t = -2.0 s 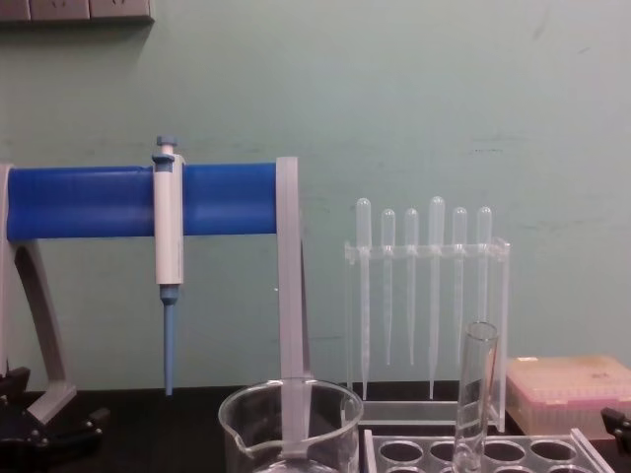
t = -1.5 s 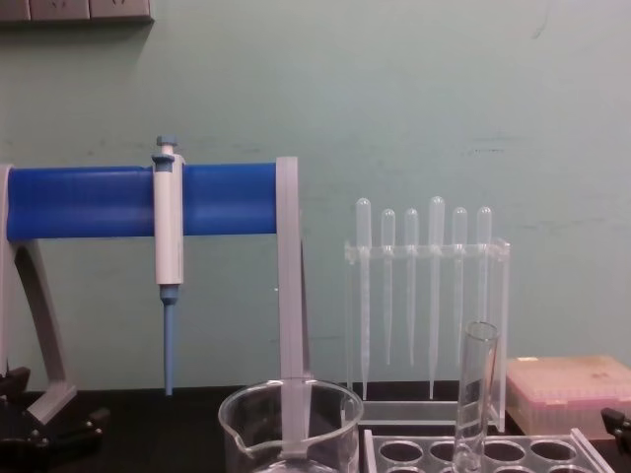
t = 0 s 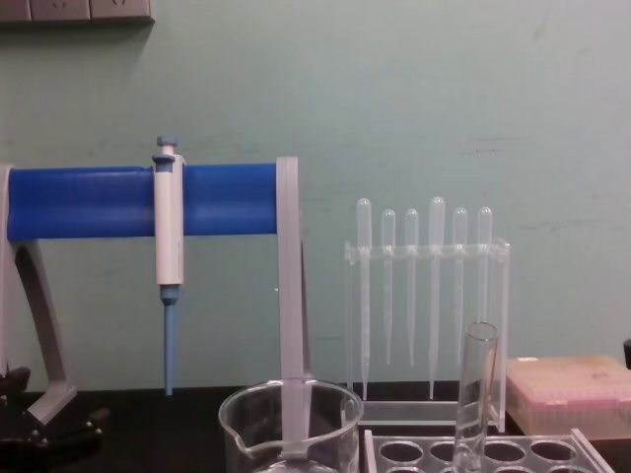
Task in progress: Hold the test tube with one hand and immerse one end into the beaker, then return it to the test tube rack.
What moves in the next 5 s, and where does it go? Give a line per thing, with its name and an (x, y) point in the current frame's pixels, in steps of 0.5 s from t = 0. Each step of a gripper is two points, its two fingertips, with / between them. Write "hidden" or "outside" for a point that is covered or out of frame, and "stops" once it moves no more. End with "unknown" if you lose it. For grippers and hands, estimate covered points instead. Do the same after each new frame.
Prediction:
glass test tube: (470, 445) (470, 445) (470, 445) (470, 445) (470, 445) (470, 445) (470, 444) (469, 443) (471, 397) (473, 351) (479, 299)
robot's right gripper: (629, 353)/outside outside (537, 471)/(572, 380) (459, 435)/(502, 364) (428, 420)/(474, 356) (427, 423)/(473, 358) (435, 407)/(463, 367) (448, 394)/(460, 378) (447, 381)/(458, 366) (445, 296)/(455, 286) (460, 231)/(469, 225)

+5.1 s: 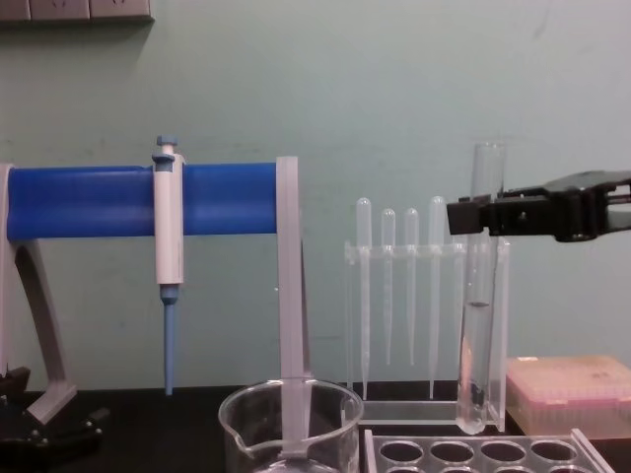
glass test tube: (480, 289) (478, 276) stops
robot's right gripper: (459, 223)/(468, 217) (453, 208)/(462, 202) stops

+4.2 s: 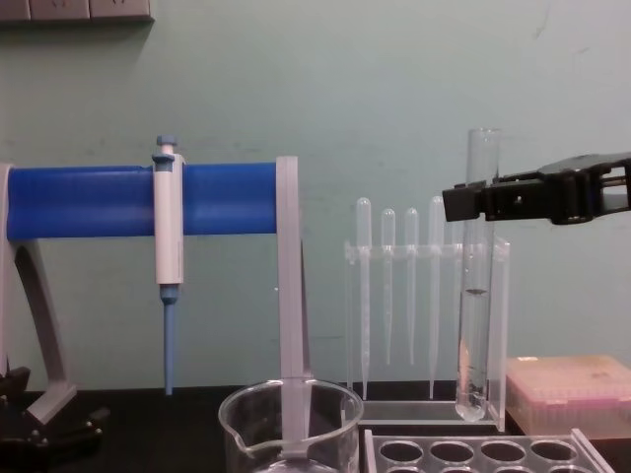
glass test tube: (477, 275) (477, 275) (477, 275) (477, 275) (477, 275) (477, 275) (477, 275) (477, 275) (459, 258) (415, 217) (348, 238)
robot's right gripper: (454, 209)/(463, 203) (454, 209)/(463, 203) (454, 209)/(463, 203) (454, 209)/(463, 203) (454, 209)/(463, 203) (454, 209)/(463, 203) (454, 209)/(463, 203) (454, 209)/(463, 203) (454, 209)/(463, 203) (425, 163)/(434, 157) (309, 150)/(321, 147)

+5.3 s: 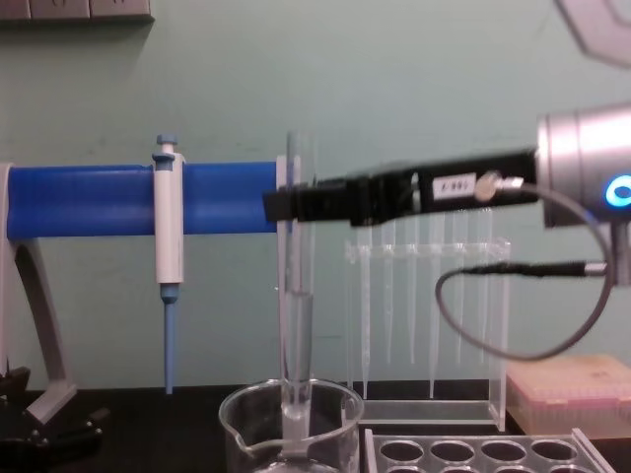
glass test tube: (299, 277) (299, 348) (299, 404) stops
robot's right gripper: (277, 205)/(289, 199) (277, 311)/(290, 303) (276, 346)/(289, 336) stops

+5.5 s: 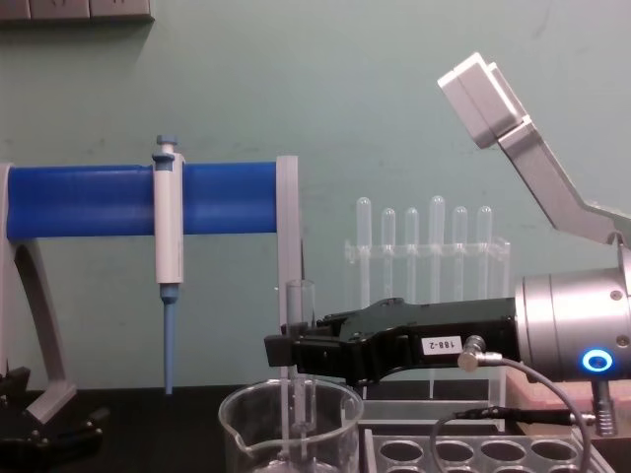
glass test tube: (299, 408) (299, 408) (299, 408) (299, 408) (299, 408) (300, 386) (302, 346) (353, 238) (406, 233) (442, 297) (479, 361)
robot's right gripper: (276, 350)/(289, 340) (276, 350)/(289, 340) (276, 350)/(289, 340) (276, 350)/(289, 340) (276, 351)/(289, 340) (276, 350)/(289, 340) (277, 291)/(289, 282) (318, 147)/(329, 142) (440, 161)/(449, 155) (471, 253)/(479, 246) (461, 301)/(469, 292)

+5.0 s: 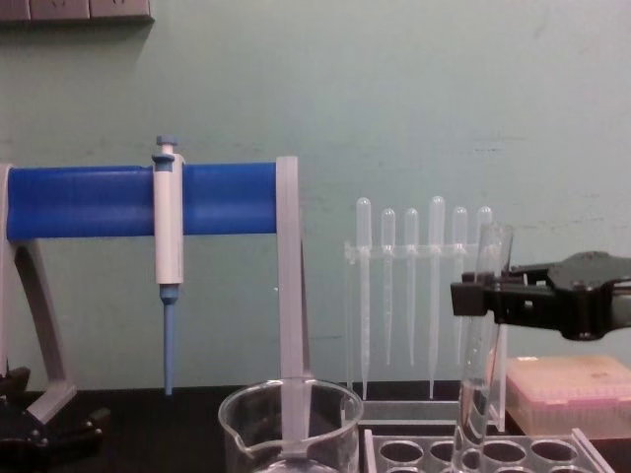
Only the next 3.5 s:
glass test tube: (479, 361) (479, 399) (473, 418) (474, 430) (479, 441) stops
robot's right gripper: (461, 301)/(469, 292) (462, 348)/(470, 338) (453, 367)/(462, 355) (451, 376)/(460, 363) (443, 382)/(461, 356) (453, 241)/(499, 212) (598, 263)/outside (620, 313)/outside

